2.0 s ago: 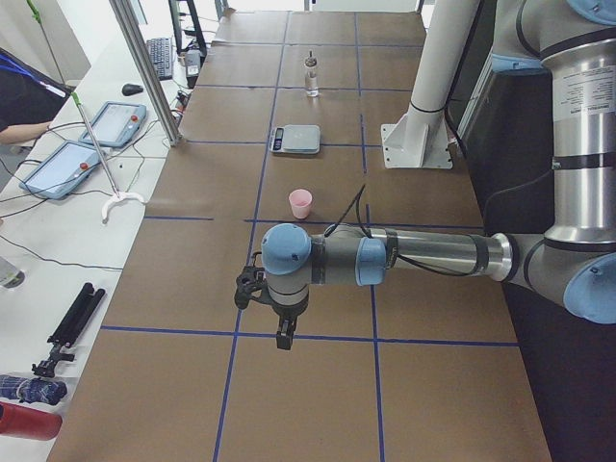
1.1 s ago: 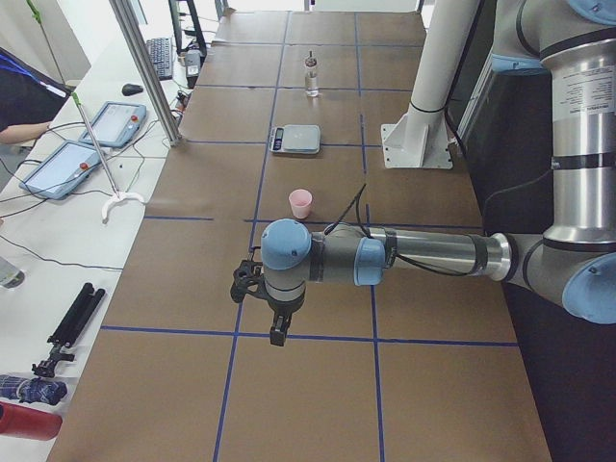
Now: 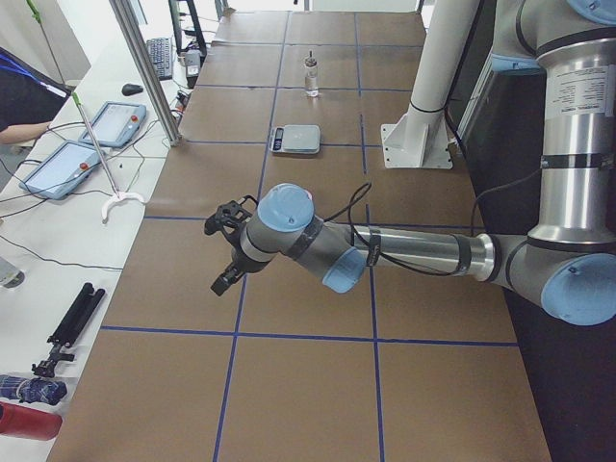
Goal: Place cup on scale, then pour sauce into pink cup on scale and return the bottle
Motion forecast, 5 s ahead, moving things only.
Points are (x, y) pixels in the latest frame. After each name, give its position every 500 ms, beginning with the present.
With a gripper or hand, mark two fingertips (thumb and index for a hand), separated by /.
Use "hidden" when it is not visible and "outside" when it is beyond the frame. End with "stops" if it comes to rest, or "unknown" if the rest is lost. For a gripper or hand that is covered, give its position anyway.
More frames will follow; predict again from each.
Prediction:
pink cup: hidden hidden hidden (300, 203) (300, 203) (300, 203) (301, 198) (302, 184) (295, 150) (292, 129) (292, 125)
robot's left gripper: (220, 289)/(246, 264) (212, 253)/(236, 229) (244, 237)/(257, 212) (281, 223)/(285, 205) (298, 214)/(299, 200) (300, 214)/(301, 203) (303, 208)/(303, 208) (303, 190)/(303, 190) (297, 146)/(297, 145) (289, 125)/(289, 125) (292, 125)/(292, 124)

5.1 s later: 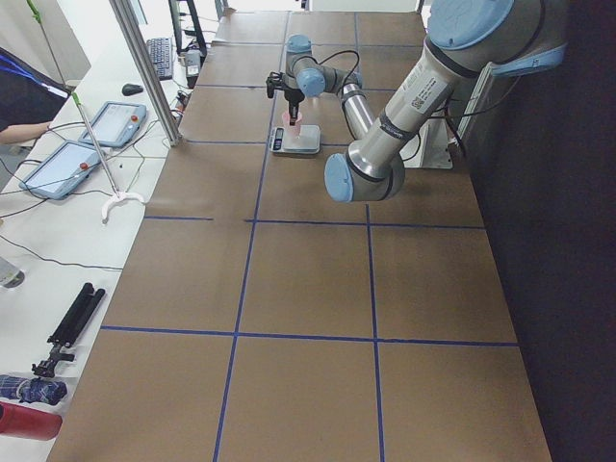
robot's left gripper: (293, 125)/(293, 125) (295, 127)/(295, 126) (295, 129)/(295, 126) (292, 135)/(294, 124) (270, 155)/(281, 140) (225, 216)/(245, 200) (204, 293)/(227, 268) (207, 304)/(230, 277) stops
robot's right gripper: (305, 12)/(299, 5) (305, 12)/(299, 5) (305, 12)/(299, 5) (304, 11)/(298, 4) (302, 11)/(297, 6) (307, 22)/(305, 20) (317, 31)/(315, 28) (323, 45)/(321, 39) (327, 66)/(326, 57) (325, 79)/(324, 69) (323, 90)/(322, 80)

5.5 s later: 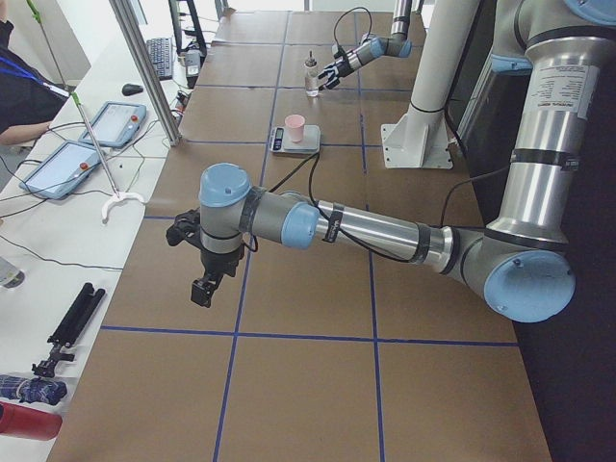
clear glass sauce bottle: (311, 76) (311, 76) (311, 76) (311, 76) (311, 76) (311, 75) (311, 74) (309, 72) (307, 70) (305, 68) (300, 68)
hand on the right: outside outside outside outside outside outside (11, 85)/(10, 95) (14, 122)/(12, 132) stops
robot's left gripper: (207, 304)/(230, 277) (207, 303)/(230, 276) (207, 303)/(230, 276) (207, 304)/(230, 276) (207, 304)/(231, 277) (211, 310)/(233, 282) (244, 332)/(260, 300) (257, 334)/(271, 301) stops
robot's right gripper: (321, 92)/(320, 81) (314, 89)/(314, 78) (312, 88)/(311, 77) (311, 88)/(311, 77) (310, 87)/(310, 78) (309, 86)/(309, 79) (309, 86)/(309, 78) (308, 82)/(307, 74) (306, 74)/(303, 63) (303, 79)/(300, 66) (301, 82)/(298, 69)

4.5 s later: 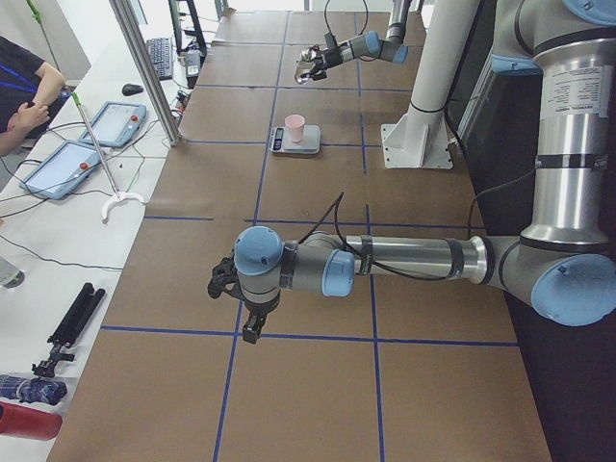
clear glass sauce bottle: (305, 67) (300, 68) (294, 69) (289, 72) (288, 79) (290, 82) (291, 84) (290, 86) (288, 89) stops
hand on the left: (32, 106)/(45, 108) (32, 106)/(46, 108) (32, 106)/(46, 108) (32, 106)/(46, 108) (32, 106)/(46, 108) (32, 106)/(46, 108) (32, 105)/(46, 107) (34, 106)/(47, 108) (41, 112)/(52, 111) (46, 116)/(56, 115) outside
hand on the right: (13, 118)/(10, 129) (13, 118)/(10, 129) (13, 118)/(10, 129) (13, 118)/(10, 129) (13, 118)/(10, 129) (13, 118)/(10, 129) (14, 118)/(11, 128) (14, 117)/(12, 128) outside outside (13, 18)/(10, 7)
robot's right gripper: (303, 79)/(300, 67) (301, 82)/(297, 69) (292, 85)/(290, 70) (288, 84)/(285, 69) (287, 91)/(284, 76) (288, 91)/(286, 76) (289, 90)/(287, 76) (287, 89)/(285, 76) (286, 95)/(284, 82) stops

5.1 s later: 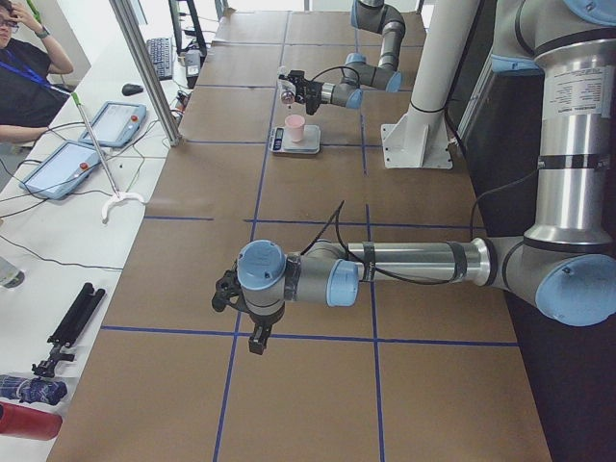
clear glass sauce bottle: (287, 90) (287, 90) (287, 90) (287, 90) (291, 87) (294, 83) (298, 80) (301, 76) (304, 72) stops
hand on the right: (13, 18)/(10, 7) (19, 21)/(17, 11) (21, 22)/(18, 14) (22, 24)/(17, 17) (18, 31)/(12, 24) (14, 37)/(8, 30) (12, 41)/(5, 35) stops
robot's left gripper: (263, 345)/(275, 310) (262, 344)/(275, 310) (262, 344)/(275, 310) (261, 343)/(275, 309) (261, 342)/(274, 308) (260, 340)/(274, 307) (258, 336)/(272, 303) (256, 333)/(271, 300) (256, 333)/(271, 300) (254, 328)/(270, 295) (251, 320)/(268, 288)
robot's right gripper: (284, 93)/(282, 81) (284, 93)/(282, 80) (283, 92)/(282, 80) (283, 92)/(282, 79) (283, 91)/(283, 77) (289, 88)/(288, 72) (295, 94)/(294, 79) (300, 87)/(298, 75) (303, 83)/(301, 75) stops

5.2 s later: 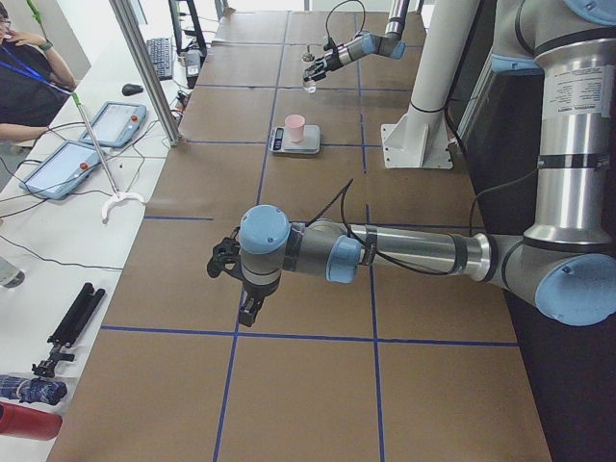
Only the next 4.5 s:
robot's right gripper: (307, 83)/(307, 75) (307, 85)/(307, 77) (307, 85)/(307, 77) (307, 85)/(306, 77) (308, 86)/(308, 75) (308, 84)/(308, 73) (311, 85)/(311, 74) (320, 83)/(318, 73) (325, 79)/(323, 69) (326, 72)/(323, 62)

